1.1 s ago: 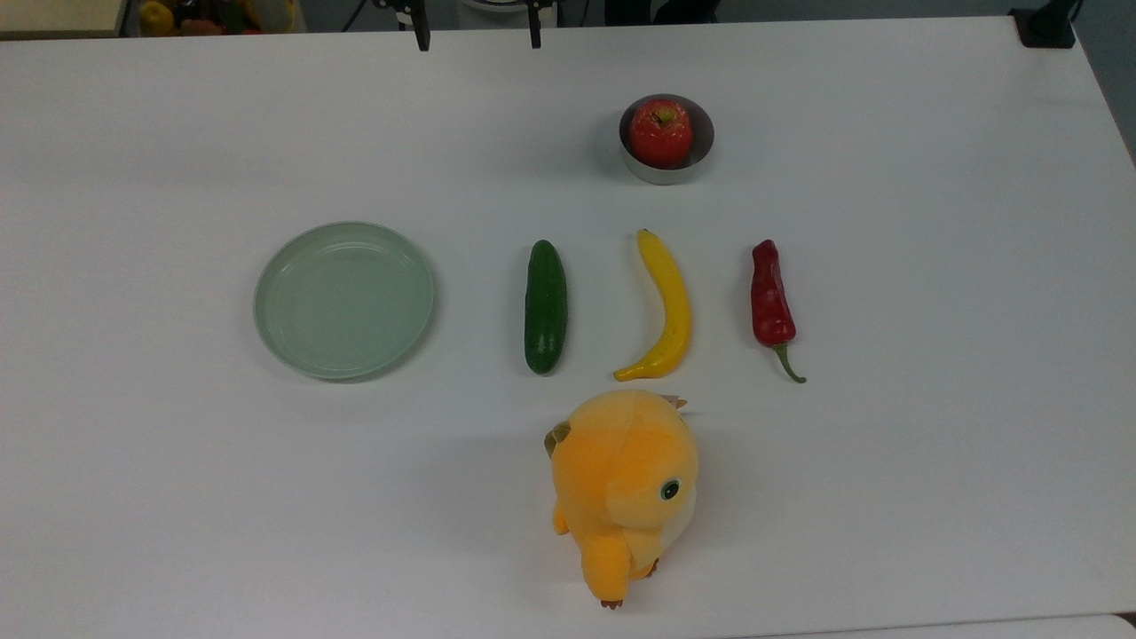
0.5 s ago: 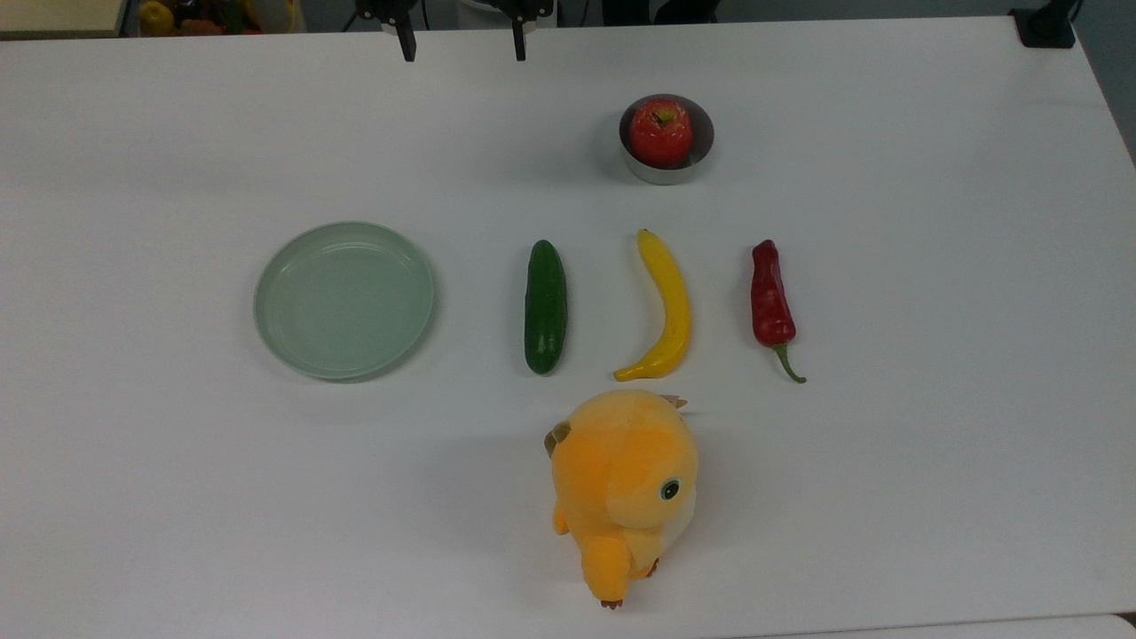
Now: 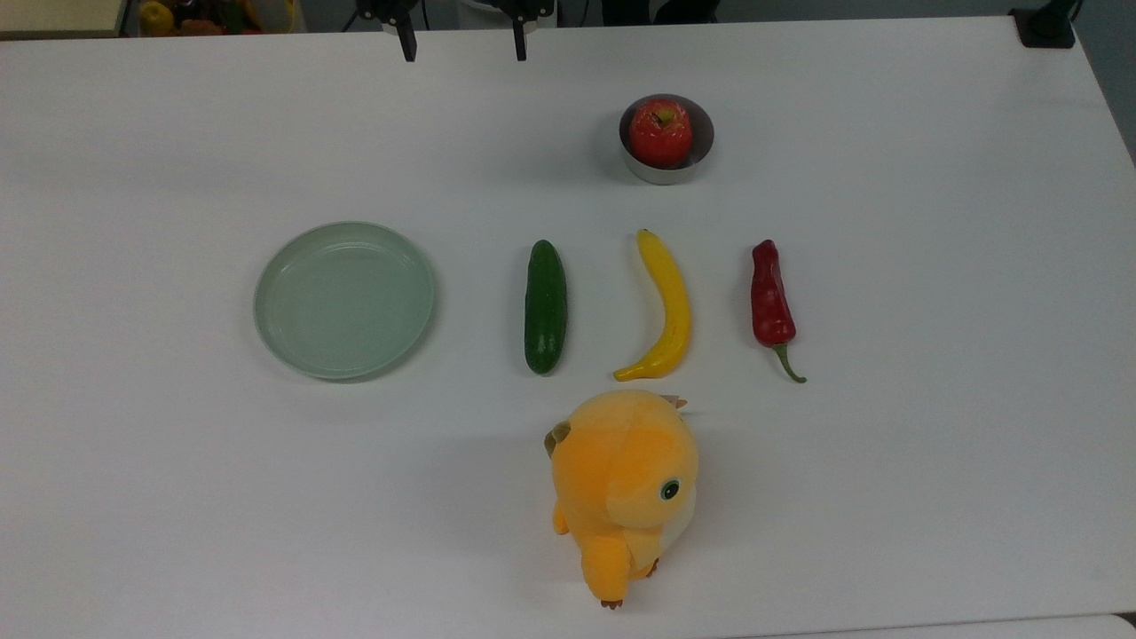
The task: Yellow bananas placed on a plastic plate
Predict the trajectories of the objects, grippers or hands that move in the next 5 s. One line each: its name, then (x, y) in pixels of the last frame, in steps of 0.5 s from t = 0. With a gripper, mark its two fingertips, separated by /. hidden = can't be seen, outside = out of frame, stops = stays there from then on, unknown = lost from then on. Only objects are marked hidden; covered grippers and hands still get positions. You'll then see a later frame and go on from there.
yellow banana: (667, 311) (667, 311) (667, 311) (667, 311) (667, 311) (670, 307) (676, 300) (676, 303) (663, 290) (580, 252) (439, 251)
gripper: (418, 56)/(517, 54) (419, 57)/(518, 55) (438, 104)/(533, 101) (544, 191)/(629, 183) (579, 264)/(658, 258) (608, 308)/(684, 303) (629, 308)/(693, 301) (650, 309)/(672, 307) (638, 293)/(661, 291) (555, 245)/(582, 245) (416, 240)/(444, 242)

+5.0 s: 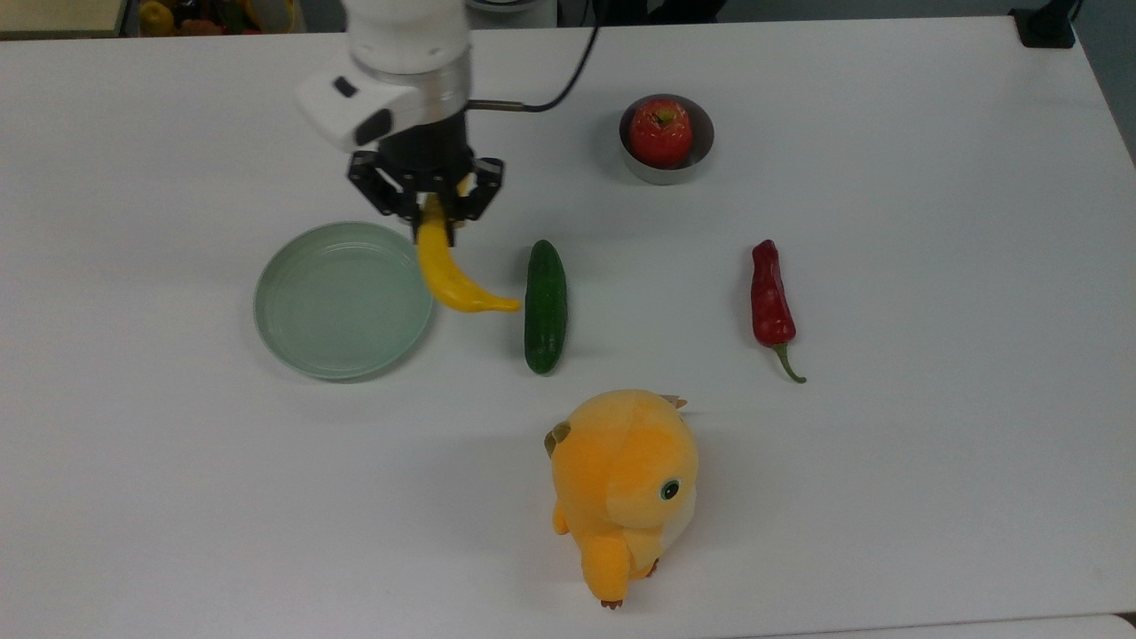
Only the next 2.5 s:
yellow banana: (446, 250) (365, 262) (345, 301) (337, 309) stops
gripper: (425, 240)/(453, 242) (341, 252)/(368, 255) (327, 299)/(352, 302) (305, 302)/(364, 310) (276, 253)/(360, 266) (314, 43)/(409, 58)

